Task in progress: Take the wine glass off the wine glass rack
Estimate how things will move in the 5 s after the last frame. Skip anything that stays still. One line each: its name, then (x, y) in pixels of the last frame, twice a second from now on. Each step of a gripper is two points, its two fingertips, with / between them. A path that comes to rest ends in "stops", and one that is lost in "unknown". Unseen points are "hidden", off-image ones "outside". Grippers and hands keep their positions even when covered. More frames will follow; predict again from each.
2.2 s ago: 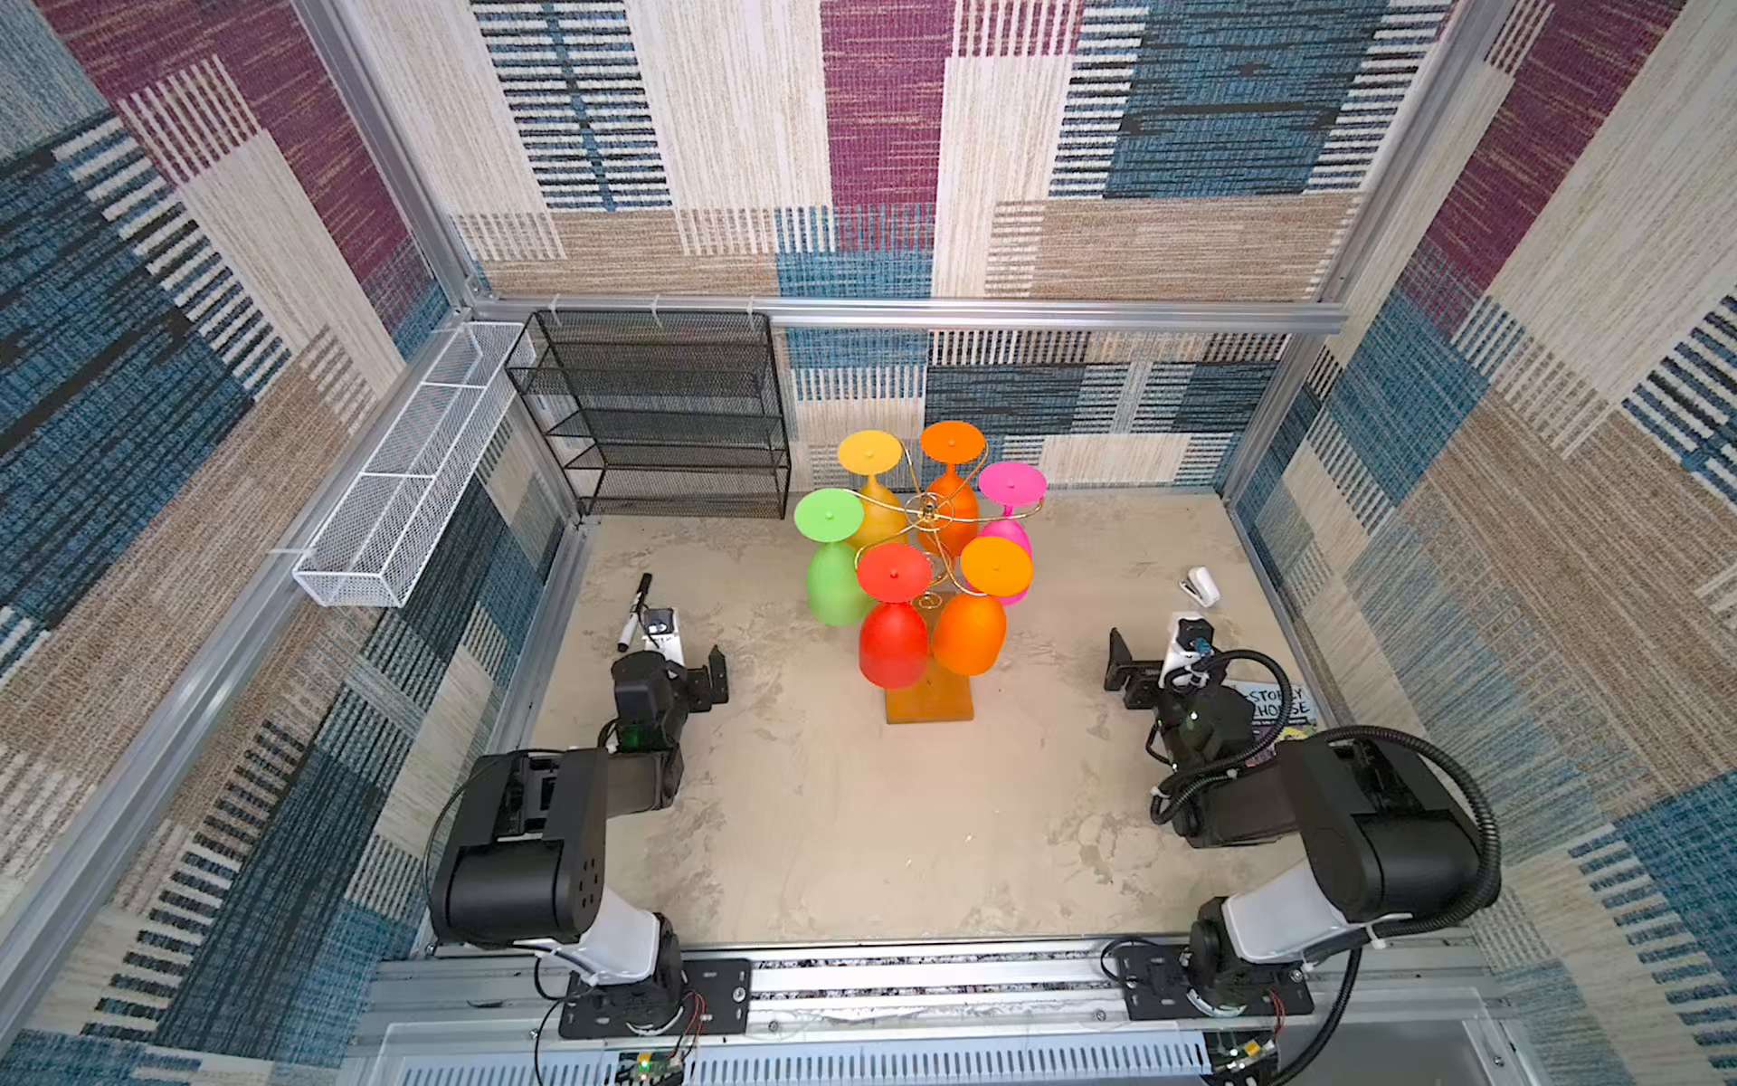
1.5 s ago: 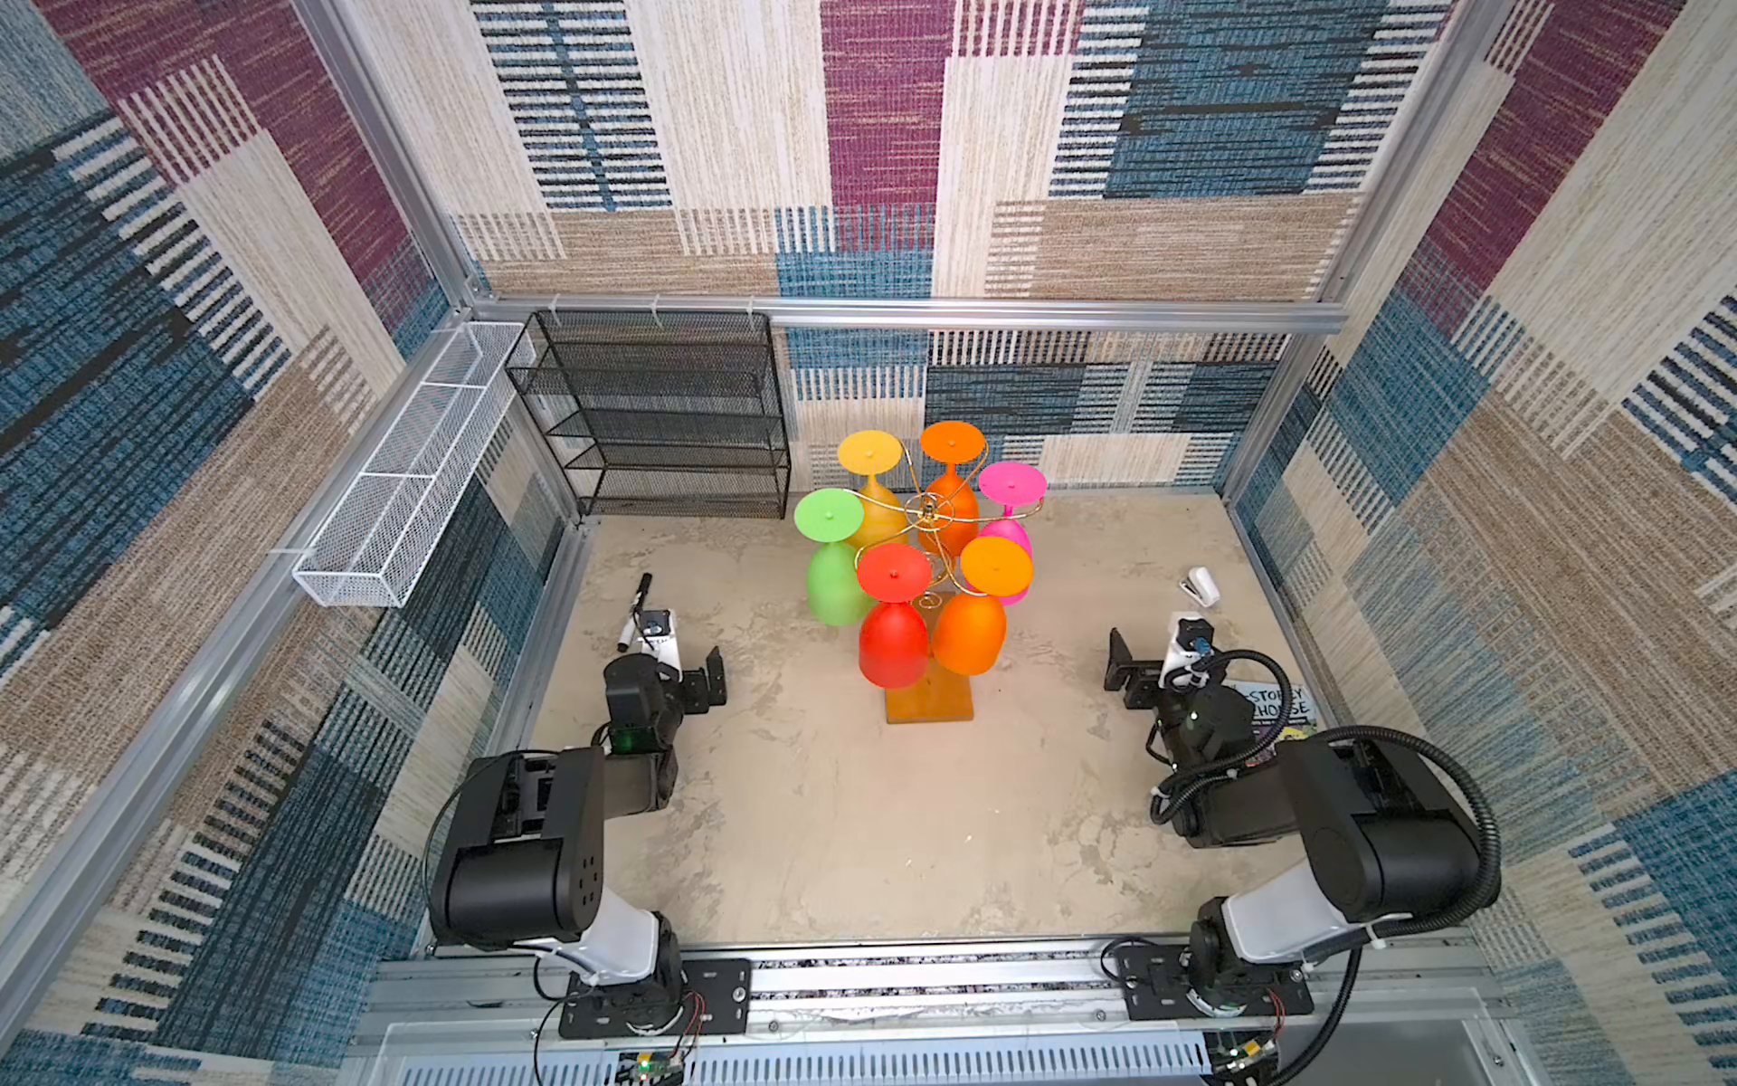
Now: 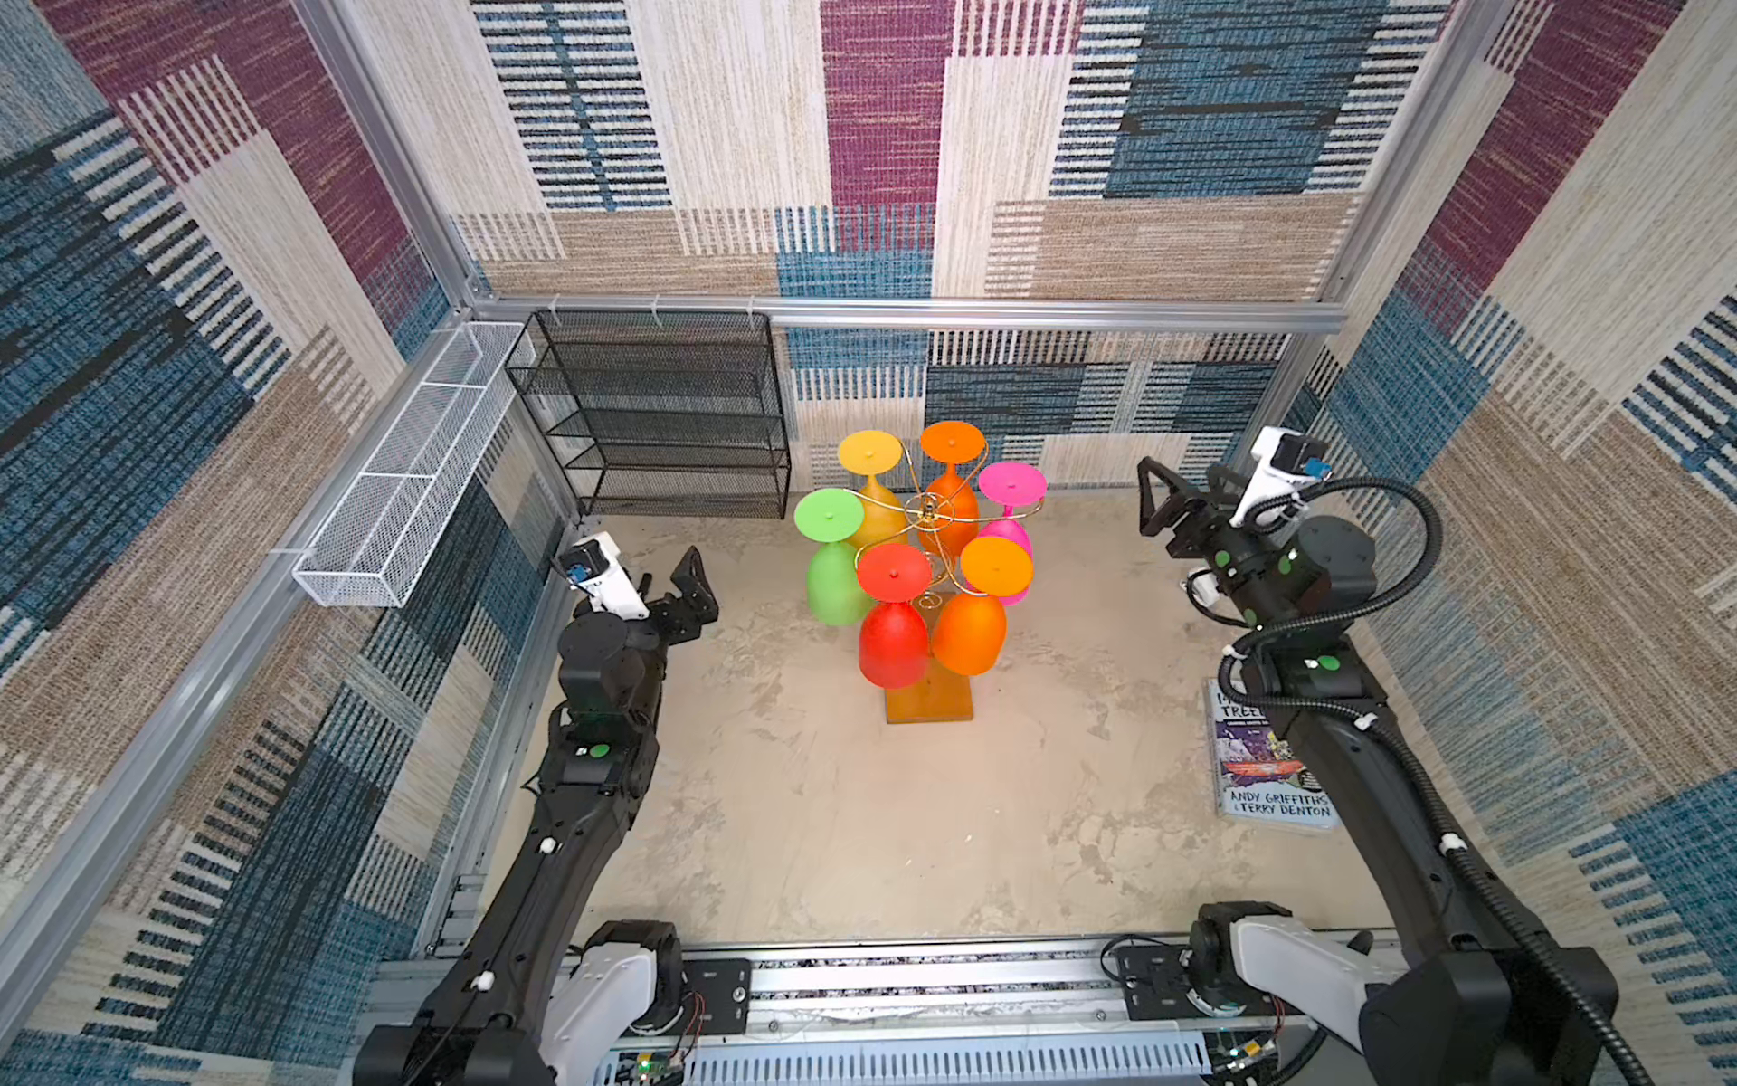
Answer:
robot's left gripper: (629, 571)/(696, 552) (654, 569)/(720, 555) (668, 581)/(731, 568) (671, 585)/(733, 572) stops
robot's right gripper: (1143, 463)/(1206, 468) (1065, 389)/(1091, 390) (976, 419)/(997, 428) (967, 409)/(989, 422) (958, 420)/(981, 434) (955, 422)/(981, 434) (963, 415)/(993, 426) (958, 427)/(985, 437) (960, 424)/(988, 434) (955, 427)/(980, 437) (953, 429)/(973, 438)

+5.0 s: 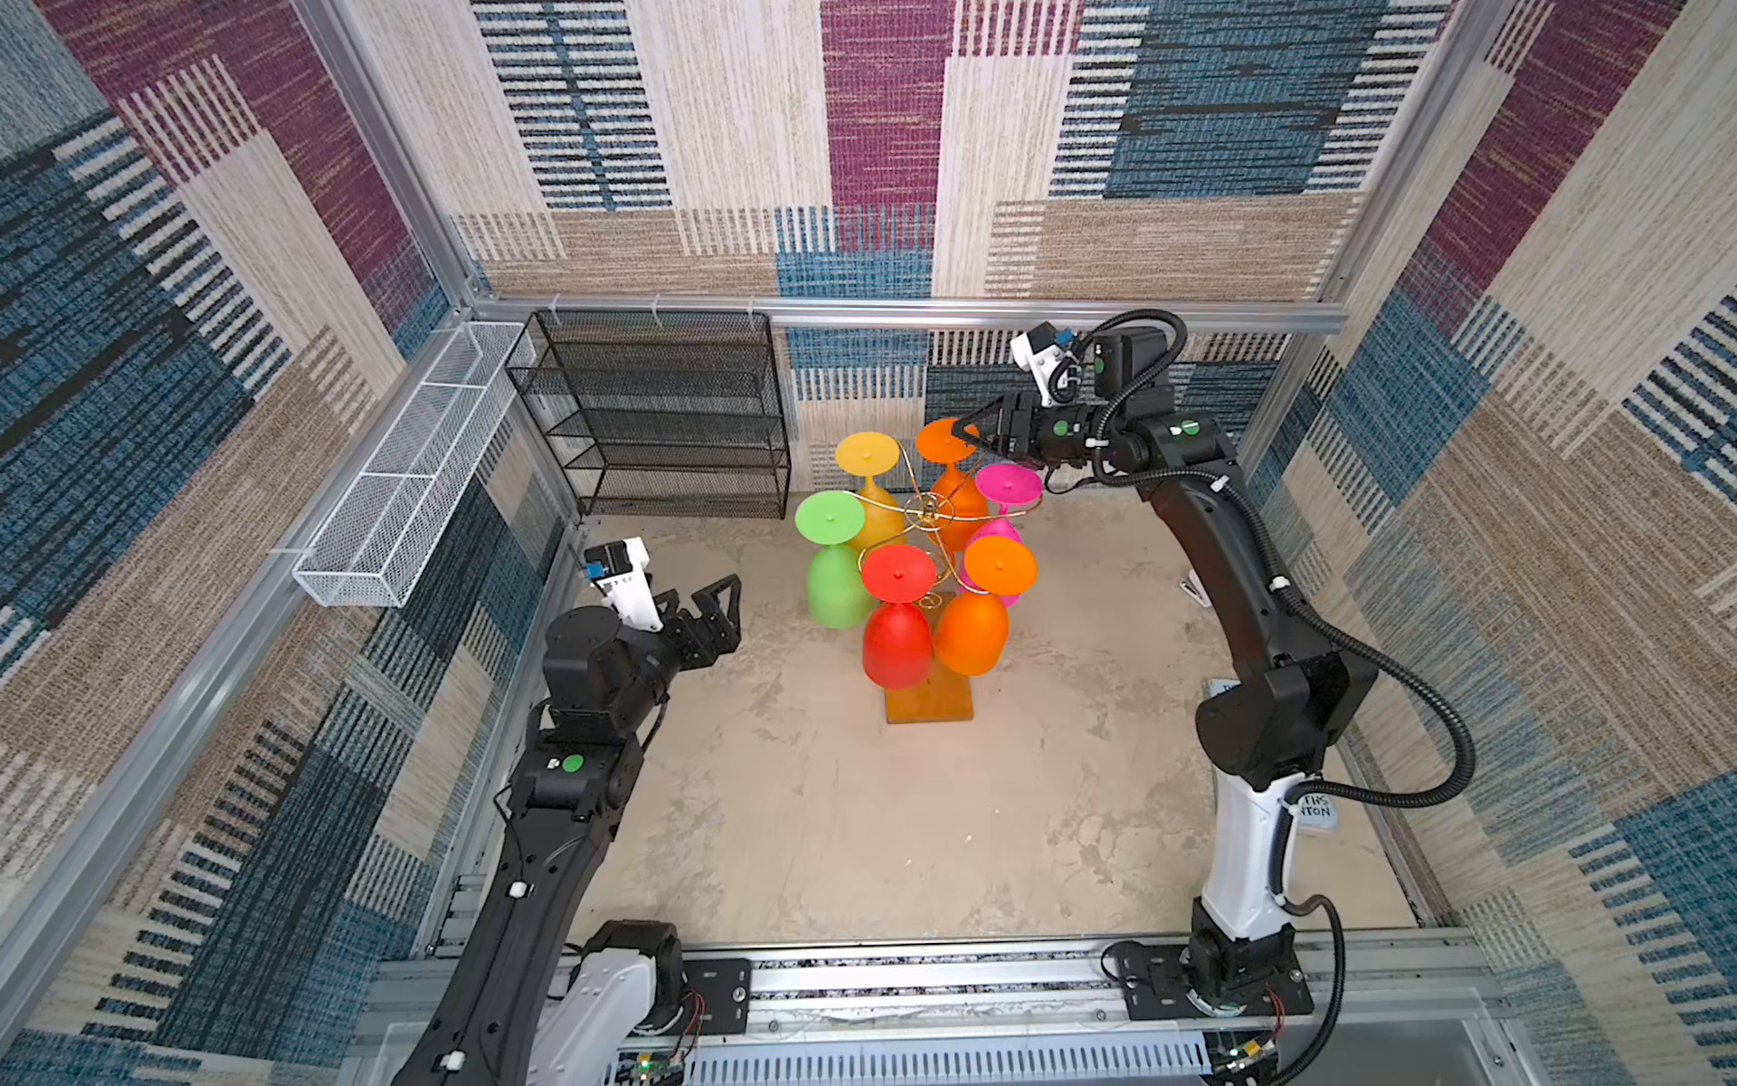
orange plastic wine glass: (955, 497) (961, 491) (962, 483) (963, 475) (964, 468) (974, 471) (970, 472) (951, 470) (939, 453) (954, 418) (997, 361)
robot's left gripper: (678, 593)/(736, 580) (679, 594)/(737, 581) (679, 597)/(737, 584) (679, 597)/(737, 585) (680, 598)/(737, 585) (680, 598)/(737, 585) (681, 600)/(738, 586) (682, 600)/(738, 586) (682, 601)/(739, 587) (672, 588)/(731, 575) (738, 512)/(779, 519)
robot's right gripper: (953, 429)/(973, 438) (952, 433)/(964, 438) (961, 436)/(966, 438) (964, 437)/(965, 438) (973, 422)/(973, 423) (987, 429)/(988, 430) (990, 437)/(991, 438) (959, 432)/(960, 433) (947, 418)/(948, 419) (971, 382)/(971, 383) (1036, 321)/(1037, 322)

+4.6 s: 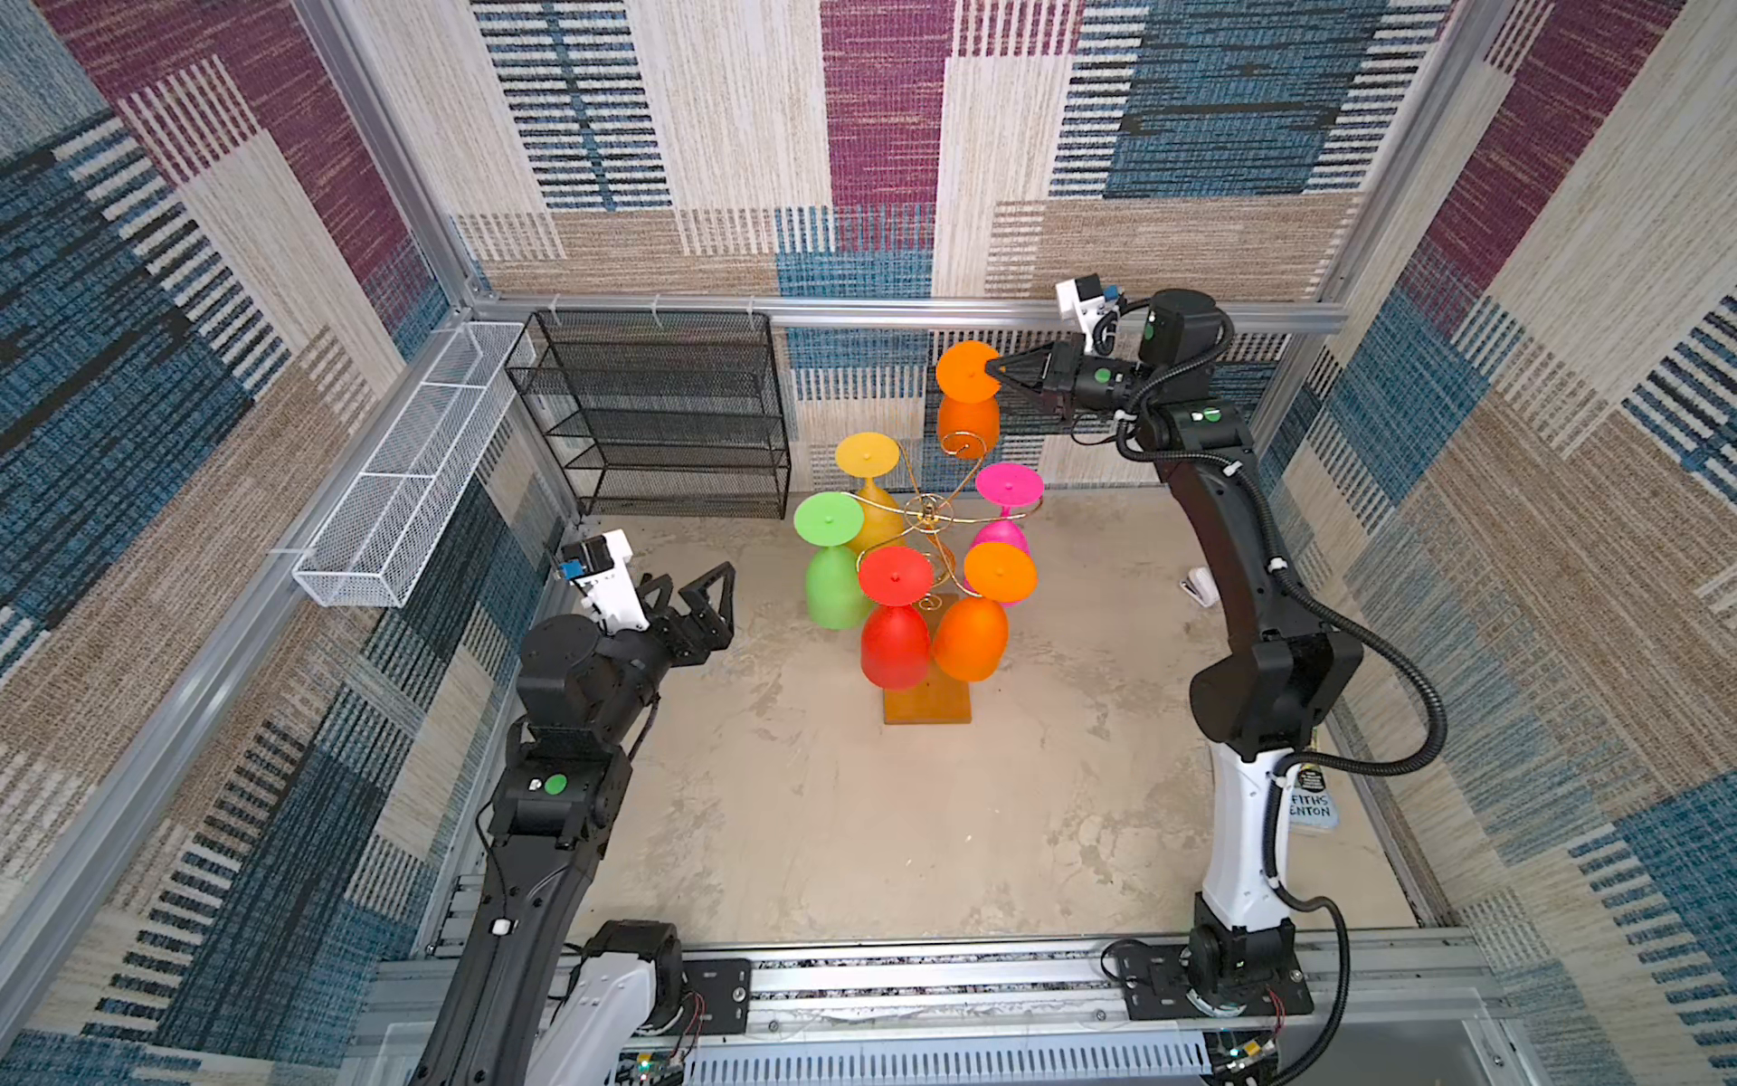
orange plastic wine glass: (969, 405) (1004, 350) (934, 437) (927, 464) (920, 471) (914, 472) (892, 467) (805, 443) (718, 418) (711, 531) (730, 668)
robot's left gripper: (672, 578)/(730, 568) (759, 492)/(791, 502) (854, 461)/(855, 489) (876, 466)/(874, 498) (881, 482)/(878, 505) (880, 487)/(878, 505) (883, 501)/(883, 501) (870, 485)/(869, 487) (761, 439)/(764, 440) (703, 554)/(707, 555) (752, 675)/(756, 675)
robot's right gripper: (986, 367)/(986, 368) (1046, 334)/(1046, 334) (1004, 442)/(1003, 442) (1005, 473)/(1003, 472) (1012, 471)/(1010, 471) (1016, 442)/(1014, 443) (1020, 438)/(1016, 440) (1121, 420)/(1080, 426) (1172, 419)/(1206, 427) (1127, 454)/(1173, 469) (1120, 458)/(1169, 472)

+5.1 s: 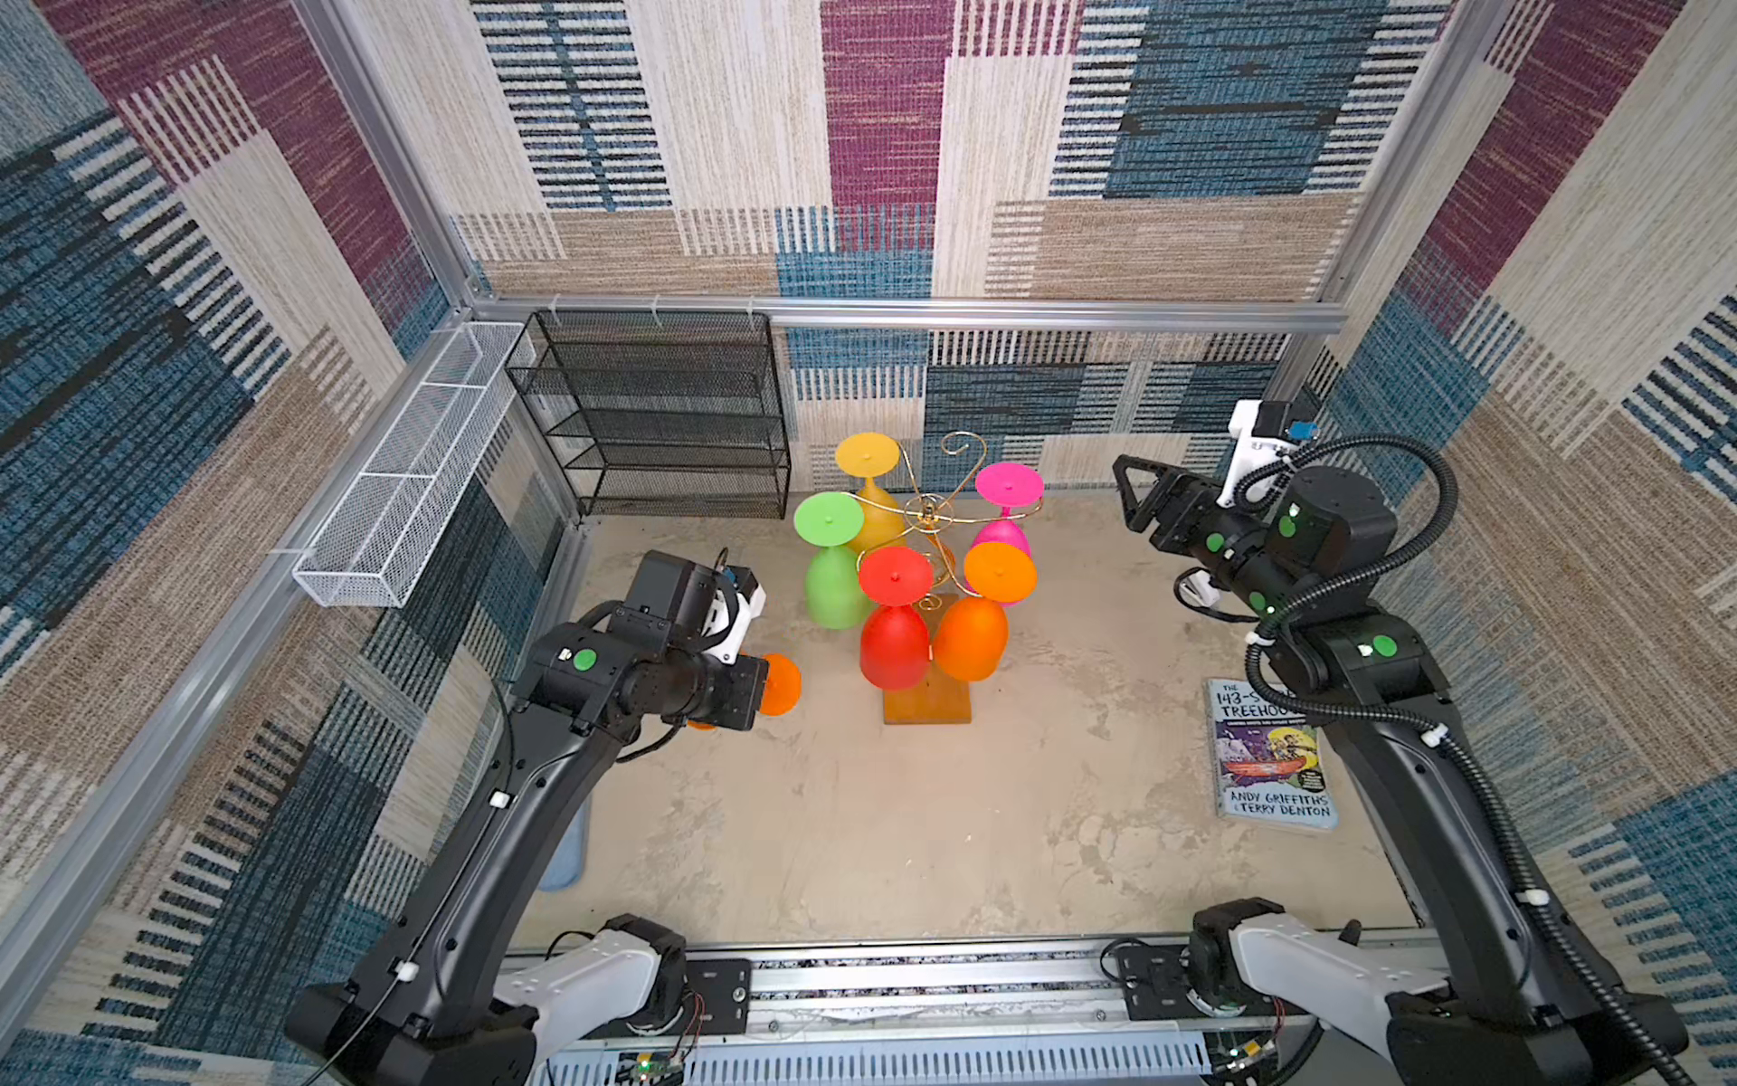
orange plastic wine glass: (738, 687) (776, 733) (822, 733) (886, 762) (922, 784) (917, 800) stops
robot's left gripper: (759, 694)/(762, 694) (793, 752)/(796, 753) (824, 763)/(826, 766) (898, 806)/(900, 810) (930, 822)/(931, 825) (923, 835)/(924, 838) (926, 812)/(932, 840) (918, 765)/(927, 806) (786, 608)/(831, 646) (708, 568)/(764, 582) (714, 572)/(769, 587)
robot's right gripper: (1118, 461)/(1168, 475) (1108, 468)/(1157, 482) (1105, 475)/(1154, 488) (1102, 487)/(1152, 500) (1102, 498)/(1151, 511) (1102, 499)/(1149, 511) (1097, 500)/(1144, 512) (1098, 495)/(1142, 508) (1068, 482)/(1088, 498) (1043, 467)/(1057, 483) (1018, 456)/(1031, 470)

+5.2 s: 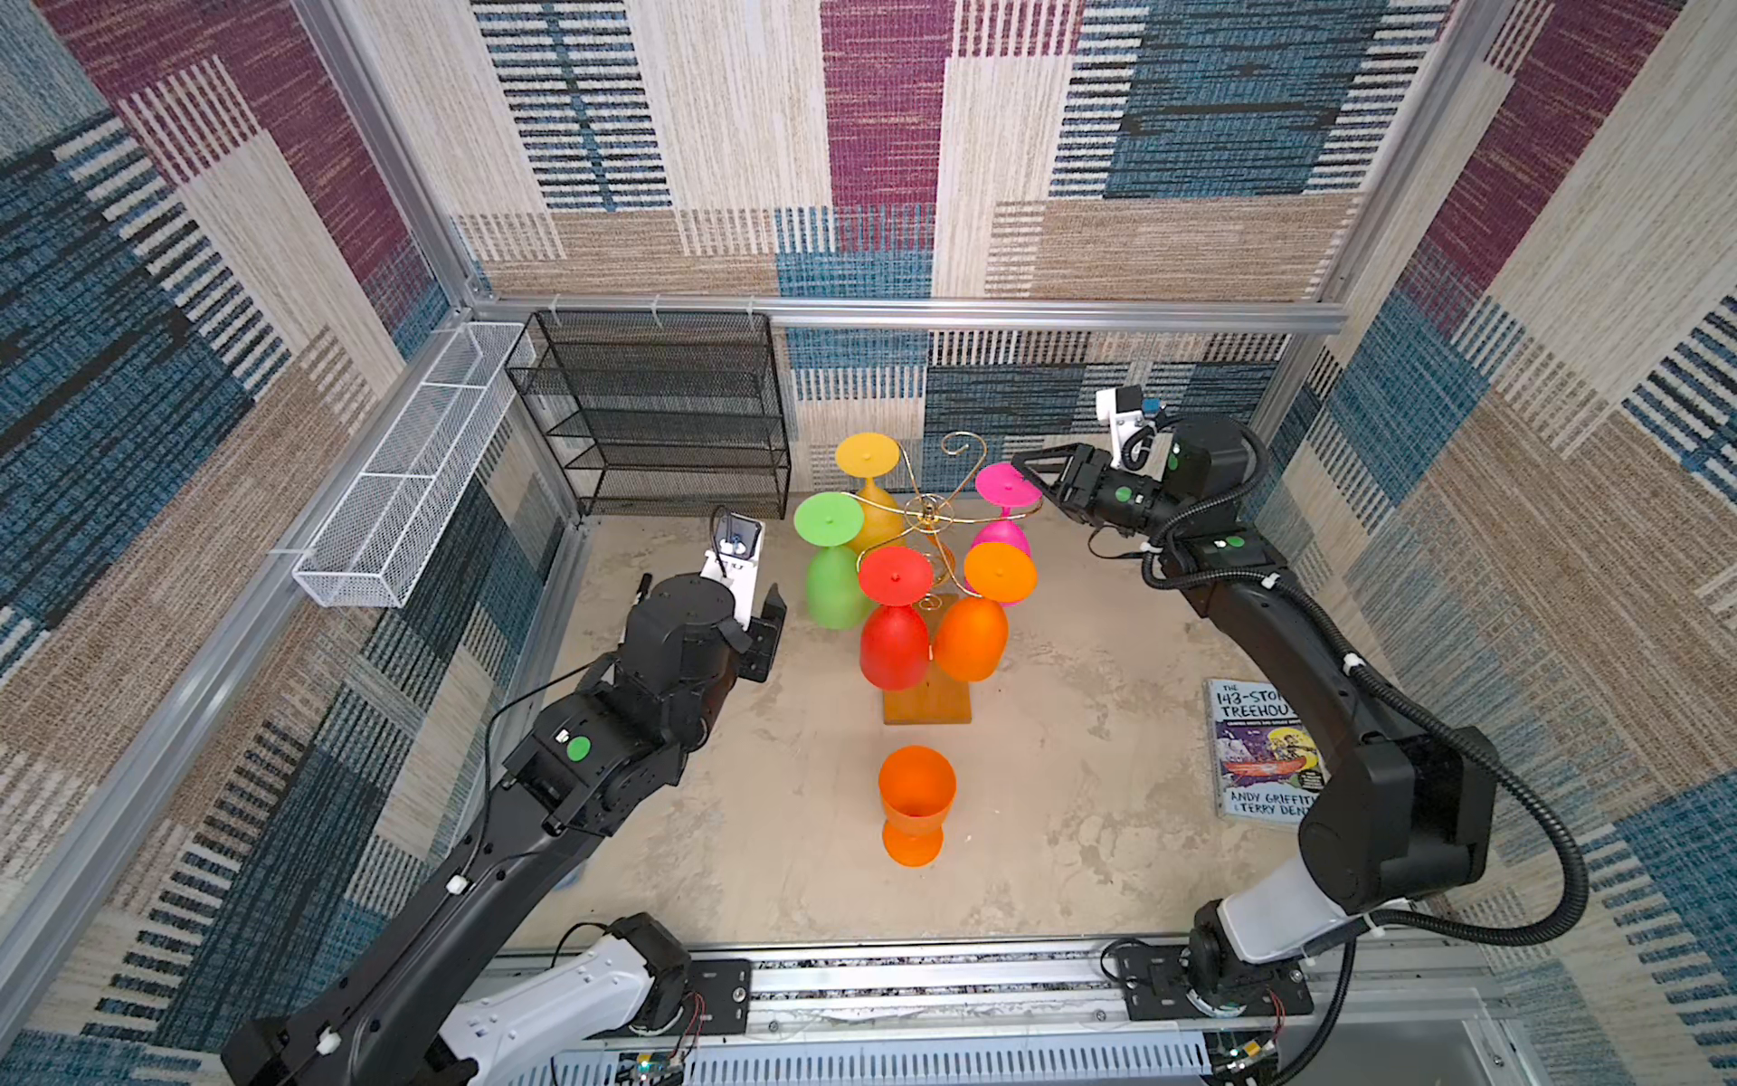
pink plastic wine glass: (1004, 543) (1004, 543) (1007, 543) (1011, 543) (1015, 540) (1015, 523) (1009, 509) (1014, 509) (1016, 517) (999, 527) (985, 494)
robot's right gripper: (1016, 458)/(1027, 470) (1023, 455)/(1034, 465) (1024, 465)/(1034, 475) (1029, 468)/(1037, 476) (1027, 476)/(1034, 483) (1026, 480)/(1027, 482) (1026, 475)/(1026, 476) (1043, 467)/(1043, 468) (1052, 486)/(1052, 487) (1030, 496)/(1030, 497) (1010, 462)/(1011, 463)

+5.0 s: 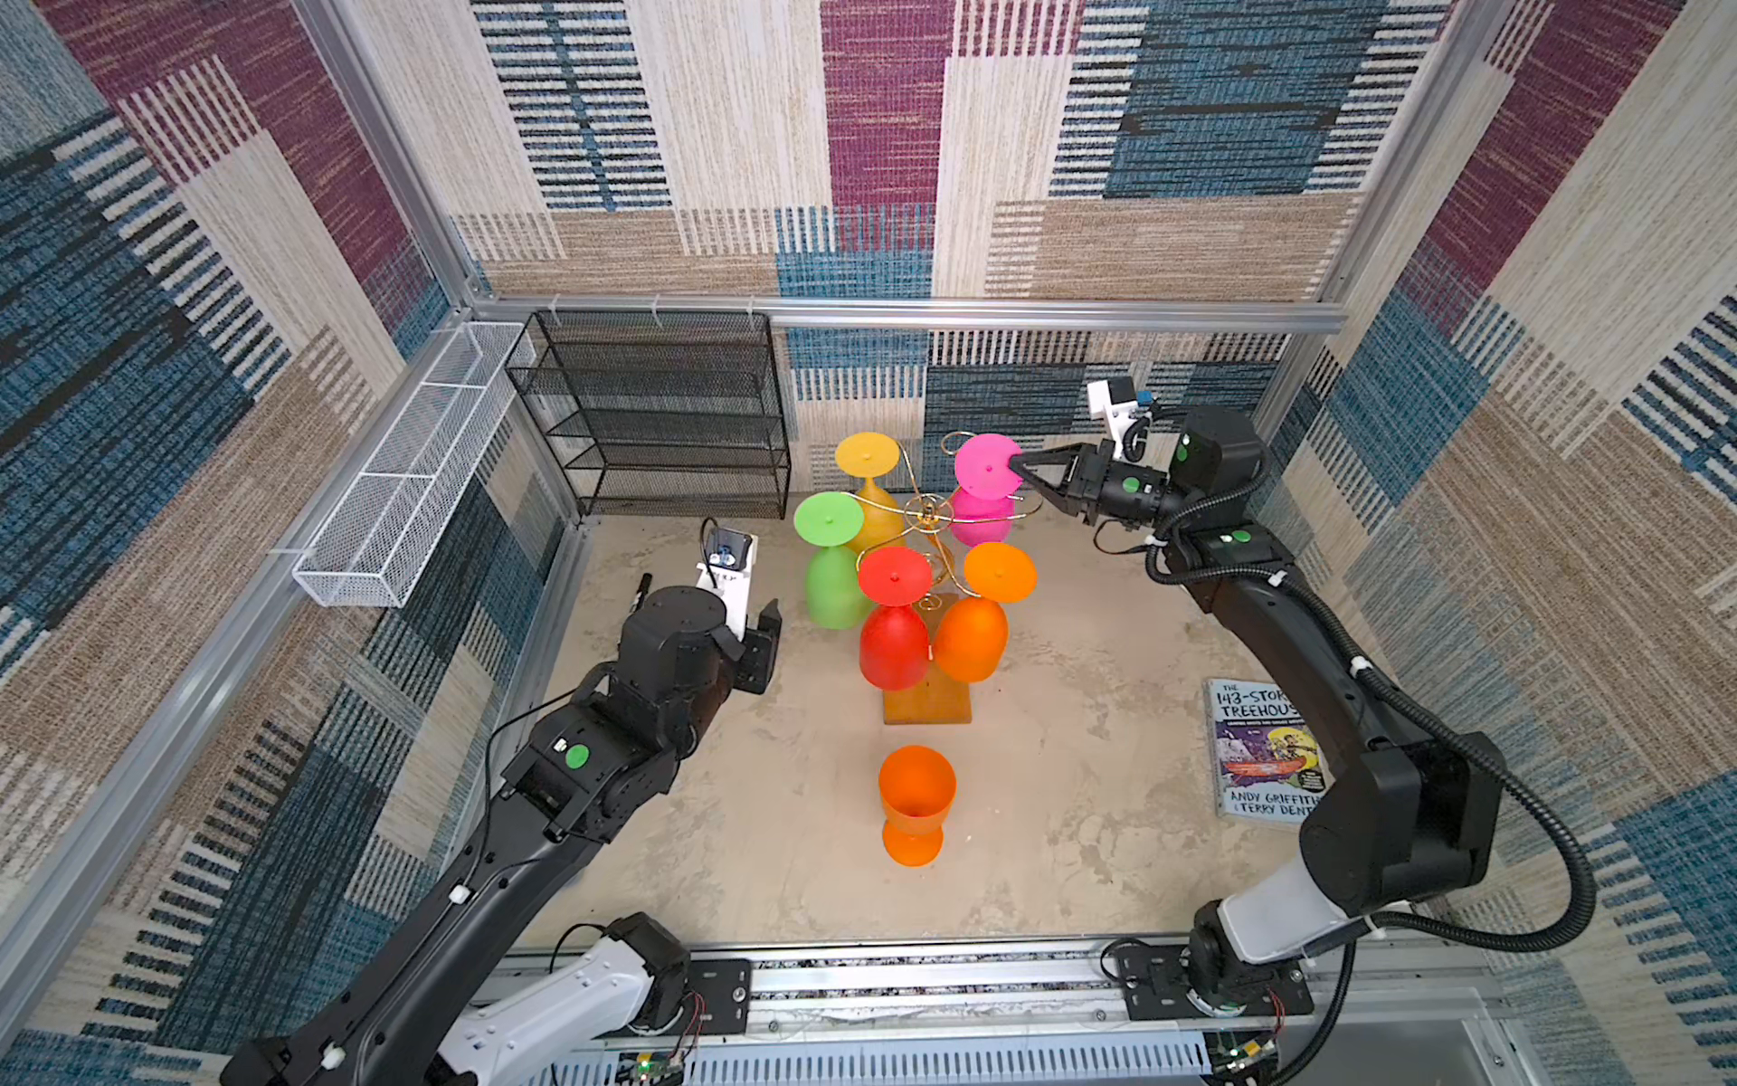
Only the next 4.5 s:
pink plastic wine glass: (985, 494) (1026, 470) (1107, 415) (1042, 424) (980, 457) (966, 482) (948, 488) (925, 482) (905, 476) (887, 469)
robot's left gripper: (723, 591)/(775, 604) (729, 592)/(788, 609) (773, 550)/(829, 571) (862, 493)/(888, 514) (890, 480)/(900, 506) (891, 473)/(900, 498) (894, 473)/(898, 493) (889, 491)/(893, 506) (891, 506)/(892, 510) (877, 503)/(877, 505)
robot's right gripper: (1010, 462)/(1011, 463) (1053, 436)/(1053, 437) (1143, 400)/(1144, 400) (1110, 437)/(1110, 436) (1063, 475)/(1061, 474) (1057, 502)/(1056, 502) (1043, 485)/(1041, 485) (1037, 454)/(1035, 454) (1040, 446)/(1023, 454) (1127, 453)/(1094, 455)

